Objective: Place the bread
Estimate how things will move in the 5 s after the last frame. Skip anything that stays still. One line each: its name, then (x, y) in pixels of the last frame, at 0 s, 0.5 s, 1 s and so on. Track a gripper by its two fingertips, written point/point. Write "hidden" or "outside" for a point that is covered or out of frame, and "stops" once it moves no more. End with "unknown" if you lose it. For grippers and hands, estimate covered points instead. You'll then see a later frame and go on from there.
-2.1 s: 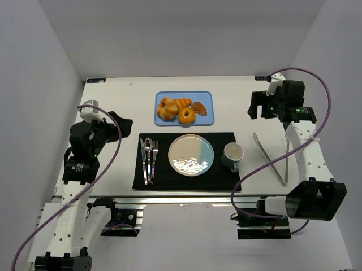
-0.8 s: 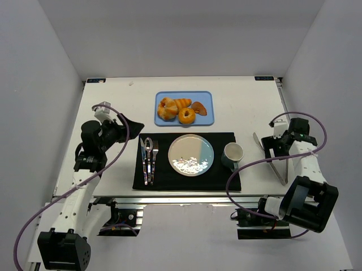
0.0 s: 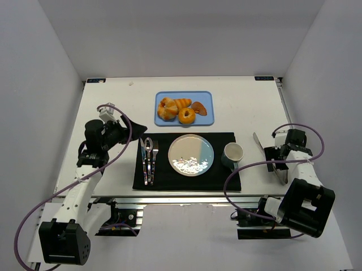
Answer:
metal tongs: (276, 155) (276, 155) (274, 152) (272, 150) (256, 129) (229, 102) (212, 112) (209, 113) (209, 113) (209, 116) (212, 115)
robot's left gripper: (135, 130)/(146, 127) (137, 131)/(148, 128) (138, 132)/(148, 128) (138, 132)/(148, 128) (136, 130)/(146, 127) (131, 130)/(142, 128) (129, 133)/(140, 131) stops
robot's right gripper: (272, 170)/(291, 167) (272, 171)/(291, 171) (268, 164)/(285, 165) (274, 160)/(279, 160) (271, 132)/(273, 132) (230, 112)/(234, 109) (214, 118)/(217, 115) (214, 118)/(219, 115) (214, 118)/(219, 116) (213, 123)/(217, 122) (215, 122)/(218, 122)

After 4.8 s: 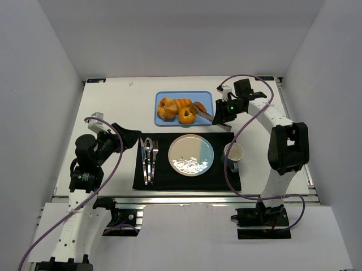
metal tongs: (209, 117) (215, 112) (213, 133) (211, 141) (215, 125) (218, 107) (217, 104) (216, 107) (216, 110) (218, 114) (219, 115)
golden bagel: (187, 116) (189, 112) (184, 137) (183, 152) (184, 156) stops
robot's right gripper: (213, 124)/(216, 123) (220, 119)/(222, 118) (220, 138)/(222, 137) (219, 151)/(223, 148) (220, 132)/(224, 129) (223, 110)/(229, 107) (221, 112)/(228, 109) (220, 113)/(226, 110) (220, 116)/(223, 114) (225, 118)/(227, 117) (225, 124)/(227, 123)

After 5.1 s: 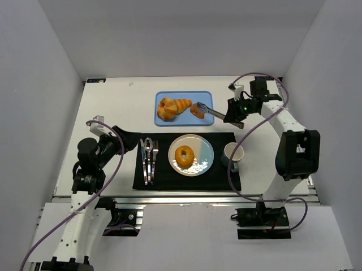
metal tongs: (219, 115) (214, 112) (213, 113) (213, 113) (213, 115) (215, 142) (214, 144) (214, 145) (212, 140) (227, 118) (259, 126)
brown bread slice: (197, 111) (197, 111) (197, 111) (197, 109) (193, 110) (193, 140) (193, 144) (192, 147) (199, 145) stops
robot's right gripper: (224, 121)/(227, 120) (219, 118)/(225, 115) (219, 119)/(224, 117) (219, 121)/(222, 119) (221, 122)/(224, 120) (222, 149)/(225, 146) (222, 151)/(225, 148) (221, 151)/(226, 146) (220, 146)/(225, 142) (232, 123)/(236, 122) (261, 132)/(266, 132)

